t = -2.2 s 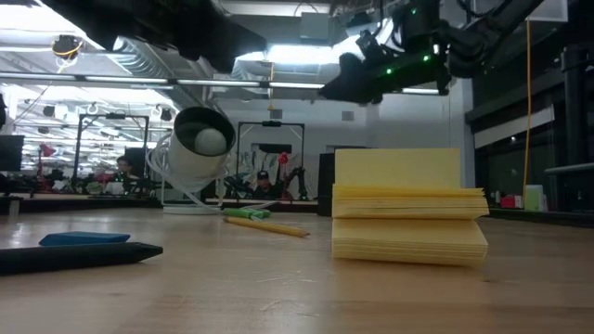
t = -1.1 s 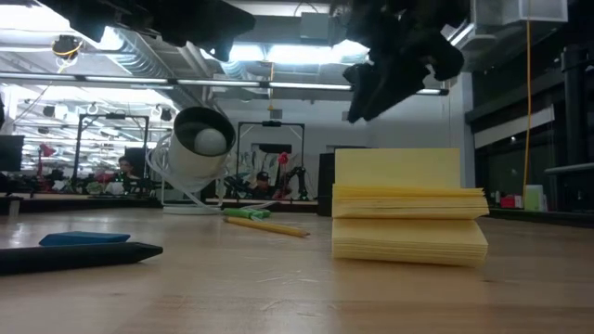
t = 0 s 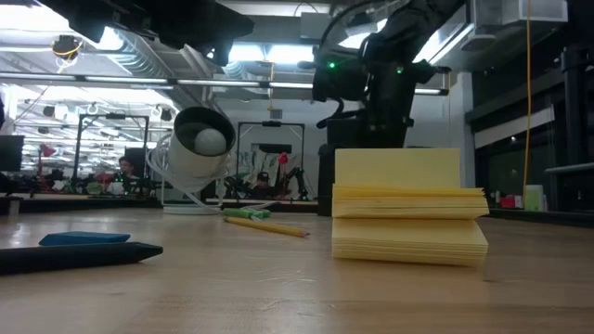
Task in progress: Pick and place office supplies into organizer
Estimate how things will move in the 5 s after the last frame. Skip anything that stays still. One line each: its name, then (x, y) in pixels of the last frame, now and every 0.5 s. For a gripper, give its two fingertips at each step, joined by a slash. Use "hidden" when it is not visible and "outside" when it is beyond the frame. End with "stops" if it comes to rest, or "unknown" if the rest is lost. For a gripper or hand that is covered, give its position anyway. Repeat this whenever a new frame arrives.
yellow pencil: hidden hidden (381, 228) (376, 209) (371, 190) (349, 137) (332, 106) (339, 108) (346, 120) (345, 134) (343, 145)
robot's right gripper: (373, 227)/(351, 220) (372, 230)/(358, 227) (367, 229)/(361, 227) (365, 229)/(361, 228) (354, 210)/(350, 209) (331, 120)/(329, 120) (319, 92)/(319, 93) (338, 99)/(338, 100) (346, 109)/(347, 109) (340, 128)/(341, 129) (339, 137)/(341, 138)

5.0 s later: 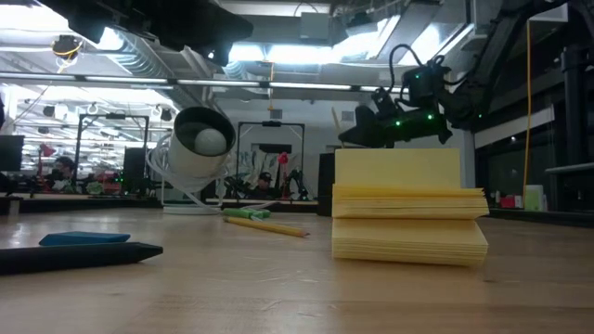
yellow pencil: (343, 145) (343, 149) (340, 163) (338, 177) stops
robot's left gripper: (249, 30)/(249, 30) (249, 30)/(249, 30) (250, 30)/(249, 29) (255, 35)/(254, 34) (259, 41)/(258, 40) (256, 46)/(255, 46) (227, 98)/(227, 98) (153, 103)/(153, 103) (99, 54)/(99, 54) outside outside
robot's right gripper: (339, 137)/(341, 138) (340, 141)/(341, 142) (338, 141)/(342, 143) (340, 118)/(344, 120) (324, 78)/(327, 80) (305, 87)/(305, 87) (315, 113)/(315, 113) (318, 117)/(317, 117) (311, 106)/(311, 107) (314, 112)/(314, 112) (315, 114)/(314, 114)

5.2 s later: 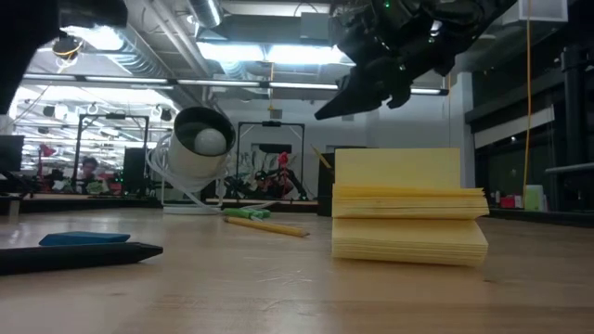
robot's left gripper: outside (4, 122)/(33, 127) outside outside outside outside/(4, 204) outside outside outside outside outside

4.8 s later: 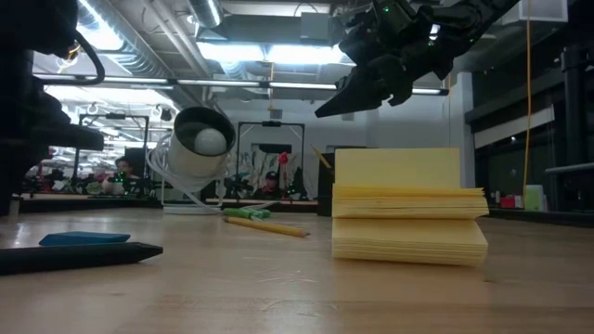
robot's left gripper: outside (23, 207)/(37, 205) (132, 148)/(139, 143) (203, 85)/(208, 81) (260, 70)/(263, 68) (298, 107)/(301, 106) (326, 131)/(329, 131) (340, 150)/(343, 151) (333, 168)/(337, 169) (338, 162)/(342, 163) (343, 161)/(347, 162)
robot's right gripper: (316, 113)/(316, 114) (317, 114)/(316, 114) (323, 123)/(322, 123) (329, 97)/(329, 98) (357, 75)/(357, 75) (363, 67)/(362, 67) (362, 71)/(362, 72) stops

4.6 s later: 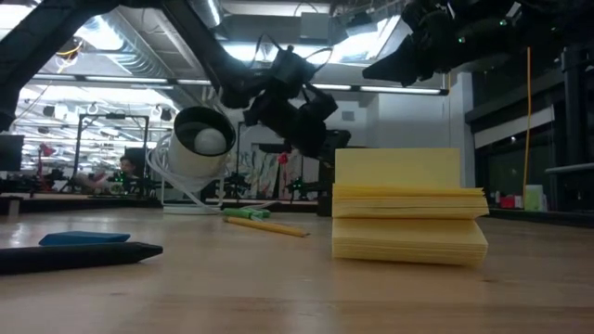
robot's left gripper: (342, 160)/(345, 161) (345, 165)/(349, 166) (348, 171)/(351, 172) (347, 170)/(352, 173) (353, 158)/(359, 162) (356, 123)/(358, 125) (331, 115)/(331, 115) (300, 121)/(300, 122) (287, 132)/(286, 136) (289, 152)/(285, 156) (277, 184)/(269, 188)

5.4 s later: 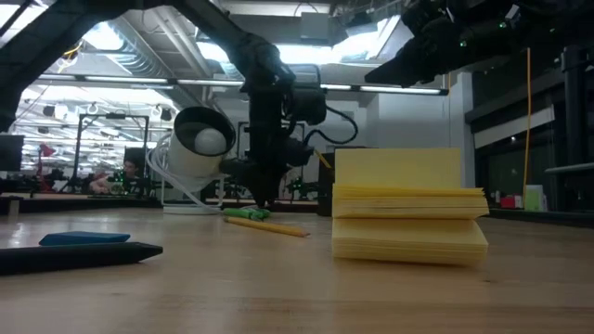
green-handled scissors: (248, 214) (248, 214) (255, 215) (266, 215) (283, 186) (309, 134) (313, 119) (303, 114) (293, 105) (291, 101) (291, 100)
robot's left gripper: (269, 204)/(261, 207) (268, 209)/(260, 212) (259, 219)/(252, 222) (257, 218)/(256, 219) (274, 183)/(273, 184) (301, 133)/(301, 133) (304, 132)/(304, 132) (297, 111)/(297, 111) (291, 111)/(291, 111) stops
robot's right gripper: (365, 78)/(365, 78) (365, 78)/(365, 79) (365, 78)/(365, 79) (365, 78)/(365, 79) (365, 78)/(364, 78) (365, 65)/(364, 65) (355, 61)/(355, 62) (322, 78)/(318, 74) (301, 89)/(293, 76) (292, 109)/(284, 94) (289, 101)/(287, 96)

